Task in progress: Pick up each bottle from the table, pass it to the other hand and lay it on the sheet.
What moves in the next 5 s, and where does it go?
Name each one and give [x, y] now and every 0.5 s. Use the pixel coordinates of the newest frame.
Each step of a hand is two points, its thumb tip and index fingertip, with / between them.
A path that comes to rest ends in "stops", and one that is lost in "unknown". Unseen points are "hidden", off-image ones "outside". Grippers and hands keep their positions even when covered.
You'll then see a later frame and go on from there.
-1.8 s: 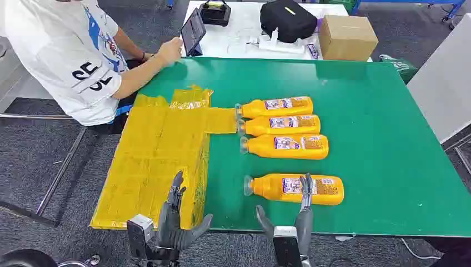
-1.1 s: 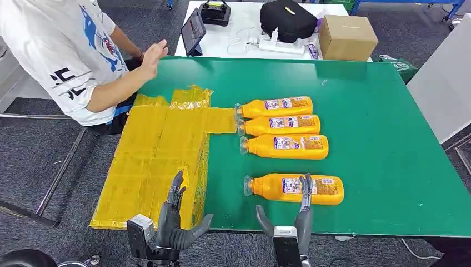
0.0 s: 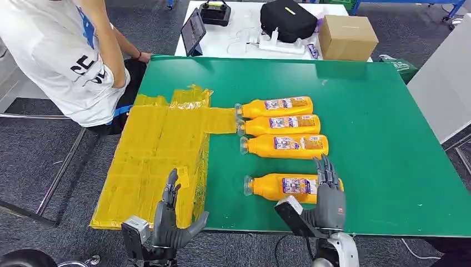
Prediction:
orange detergent bottle: [296, 189] [296, 189] [297, 185] [299, 172] [296, 172] [294, 173] [294, 166] [297, 154] [300, 141] [222, 173] [196, 182]
orange detergent bottle: [286, 147] [286, 147] [286, 147] [286, 147] [287, 146] [287, 144] [287, 144] [287, 143] [288, 143] [302, 180] [306, 188]
left robot hand: [206, 212]/[175, 169] [205, 212]/[176, 170] [206, 211]/[177, 168] [209, 210]/[182, 167] [210, 211]/[184, 169] [211, 211]/[185, 170] [211, 207]/[186, 166] [212, 202]/[187, 158] [212, 196]/[187, 150] [218, 193]/[196, 141] [219, 194]/[199, 142]
right robot hand: [293, 204]/[316, 158] [301, 202]/[319, 165] [302, 197]/[319, 162] [300, 186]/[319, 156] [299, 184]/[314, 159] [298, 183]/[309, 162] [296, 178]/[310, 157] [294, 172]/[315, 147] [291, 165]/[321, 138] [232, 199]/[248, 162] [211, 210]/[220, 171]
human hand on the left: outside [94, 2]/[101, 0] [90, 3]/[97, 0] [88, 3]/[94, 0] [86, 4]/[92, 0] [84, 5]/[91, 0] [118, 30]/[125, 29] [176, 71]/[183, 76] [233, 111]/[241, 124] [265, 160]/[267, 177] [268, 173]/[269, 195]

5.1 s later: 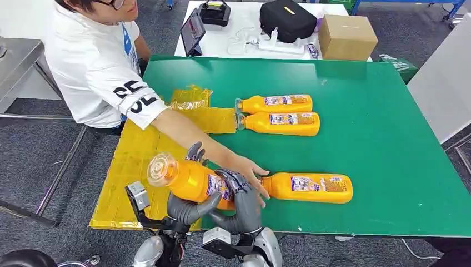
orange detergent bottle: [194, 182] [193, 182] [191, 182] [167, 162] [142, 140] [147, 143] [147, 161] [149, 163] [154, 166] stops
left robot hand: [219, 194]/[199, 142] [215, 190]/[201, 155] [213, 191]/[199, 158] [190, 164]/[168, 138] [165, 139]/[127, 131] [163, 147]/[153, 128] [158, 173]/[169, 150] [157, 178]/[171, 154] [168, 186]/[173, 152] [170, 177]/[159, 138] [152, 150]/[110, 117]
right robot hand: [210, 211]/[218, 171] [206, 210]/[215, 170] [204, 210]/[213, 170] [203, 213]/[215, 161] [245, 195]/[246, 144] [266, 179]/[271, 128] [266, 176]/[271, 126] [263, 179]/[268, 129] [260, 178]/[266, 131] [257, 181]/[263, 132] [255, 188]/[265, 141]
human hand on the left: [268, 173]/[269, 197] [125, 57]/[132, 58] [110, 41]/[117, 41] [110, 39]/[116, 40] [110, 41]/[116, 42] [110, 41]/[116, 41] [109, 41]/[116, 41] [111, 41]/[117, 42] [117, 42]/[123, 43] [129, 54]/[135, 56] [141, 104]/[142, 112]

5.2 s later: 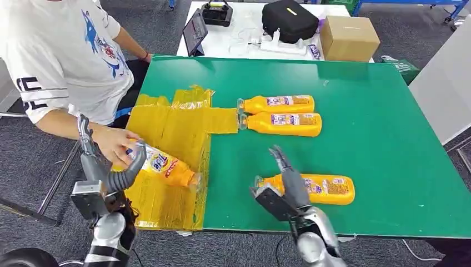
orange detergent bottle: [157, 164] [163, 93] [169, 94] stops
orange detergent bottle: [305, 188] [305, 188] [311, 185] [312, 181] [312, 178] [312, 178] [310, 174] [301, 152] [292, 131] [246, 147] [189, 171]
orange detergent bottle: [282, 124] [280, 123] [280, 123] [280, 123] [280, 123] [280, 123] [282, 129] [292, 155] [302, 182] [304, 187] [304, 187]
left robot hand: [141, 144]/[82, 116] [160, 167]/[108, 132] [169, 169]/[123, 133] [173, 168]/[129, 131] [178, 166]/[135, 129] [182, 165]/[142, 128] [188, 167]/[152, 128] [195, 177]/[170, 132] [203, 187]/[189, 136] [205, 193]/[196, 139] [205, 198]/[199, 140]
right robot hand: [253, 190]/[270, 149] [303, 201]/[320, 163] [315, 198]/[332, 169] [317, 190]/[332, 160] [319, 188]/[333, 158] [322, 192]/[335, 166] [322, 193]/[335, 170] [308, 183]/[330, 155] [294, 172]/[325, 141] [257, 185]/[280, 149] [214, 204]/[224, 164]
human hand on the left: [141, 137]/[138, 150] [145, 83]/[145, 93] [146, 64]/[146, 73] [135, 48]/[139, 56] [133, 36]/[139, 44] [147, 32]/[151, 41] [167, 41]/[170, 51] [212, 101]/[217, 114] [257, 161]/[263, 176] outside outside

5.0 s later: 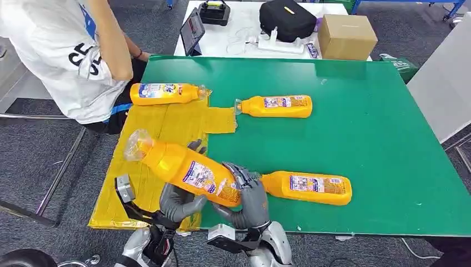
orange detergent bottle: [189, 171] [189, 177] [189, 184] [188, 187] [162, 157] [149, 144] [160, 159] [162, 164] [165, 165] [166, 166] [165, 157]
left robot hand: [205, 198]/[199, 140] [204, 196]/[198, 149] [204, 195]/[197, 157] [203, 193]/[196, 161] [179, 159]/[154, 139] [166, 146]/[141, 132] [170, 167]/[176, 147] [168, 175]/[183, 154] [176, 176]/[178, 142] [169, 163]/[151, 131] [127, 141]/[72, 115]
right robot hand: [214, 204]/[224, 164] [211, 210]/[220, 167] [207, 216]/[215, 171] [200, 220]/[213, 171] [230, 204]/[239, 149] [259, 188]/[268, 131] [281, 176]/[301, 121] [280, 171]/[297, 118] [272, 175]/[285, 121] [259, 178]/[270, 126] [244, 181]/[263, 139]
human hand on the left: outside outside outside [102, 34]/[110, 36] [103, 35]/[111, 36] [104, 35]/[111, 36] [105, 33]/[112, 35] [114, 34]/[119, 36] [163, 47]/[169, 52] [208, 79]/[215, 89] [155, 139]/[159, 157]
human hand on the right: [148, 60]/[157, 55] [152, 57]/[159, 52] [156, 55]/[161, 49] [155, 54]/[165, 51] [154, 55]/[164, 52] [153, 55]/[163, 52] [152, 55]/[162, 52] [152, 56]/[162, 54] [154, 56]/[164, 54] [156, 56]/[166, 54] [161, 55]/[169, 53]

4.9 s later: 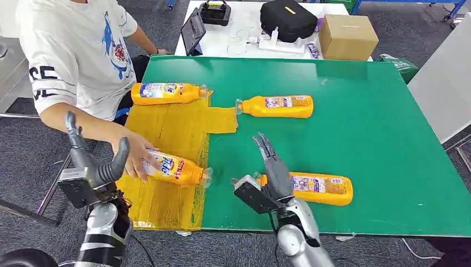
orange detergent bottle: [166, 167] [160, 113] stops
orange detergent bottle: [304, 187] [304, 186] [304, 182] [304, 181] [301, 175] [288, 167] [274, 160] [297, 120] [297, 125] [245, 151] [242, 154]
left robot hand: [124, 138]/[71, 113] [136, 154]/[77, 125] [147, 155]/[95, 124] [154, 154]/[105, 123] [159, 154]/[112, 123] [162, 154]/[117, 123] [163, 156]/[119, 124] [183, 161]/[147, 128] [202, 173]/[185, 131] [207, 190]/[200, 138] [208, 192]/[201, 139]
right robot hand: [234, 181]/[254, 137] [283, 182]/[301, 148] [293, 189]/[307, 157] [311, 197]/[318, 160] [315, 194]/[325, 165] [301, 185]/[311, 163] [289, 184]/[297, 160] [298, 157]/[338, 125] [298, 164]/[338, 132] [257, 187]/[280, 151] [252, 188]/[276, 154]
human hand on the left: [158, 149]/[160, 169] [147, 99]/[152, 110] [132, 49]/[137, 56] [137, 89]/[141, 96] [136, 91]/[140, 98] [135, 93]/[138, 101] [135, 99]/[138, 105] [134, 97]/[138, 105] [134, 93]/[138, 101] [134, 91]/[138, 100] [127, 32]/[137, 36]

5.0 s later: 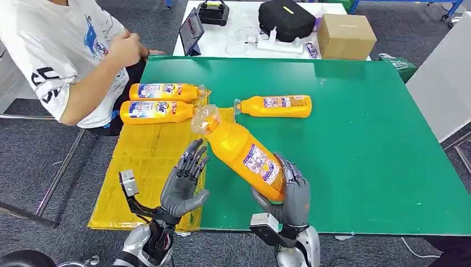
orange detergent bottle: [242, 154] [207, 175] [195, 183] [185, 189] [185, 188] [163, 157] [156, 145] [153, 150] [149, 161] [149, 161] [158, 160]
orange detergent bottle: [274, 106] [278, 108] [287, 152] [294, 187] stops
left robot hand: [208, 192]/[201, 139] [208, 193]/[202, 141] [204, 196]/[197, 144] [201, 198]/[194, 149] [201, 197]/[194, 163] [188, 163]/[170, 135] [172, 152]/[171, 127] [166, 159]/[176, 136] [160, 170]/[171, 148] [160, 170]/[172, 148] [183, 178]/[177, 139]
right robot hand: [252, 188]/[276, 154] [222, 205]/[237, 168] [211, 212]/[222, 175] [201, 217]/[209, 180] [199, 215]/[206, 176] [207, 200]/[220, 152] [253, 186]/[278, 128] [283, 177]/[320, 116] [280, 177]/[306, 119] [274, 178]/[297, 122] [271, 177]/[278, 124]
human hand on the left: [127, 32]/[137, 36] [263, 113]/[253, 119] [261, 142]/[258, 155] [234, 149]/[239, 165] [115, 73]/[122, 78] [126, 89]/[130, 96] [128, 92]/[131, 100] [128, 91]/[131, 100] [129, 91]/[132, 100] [130, 92]/[132, 100] [113, 68]/[119, 74]

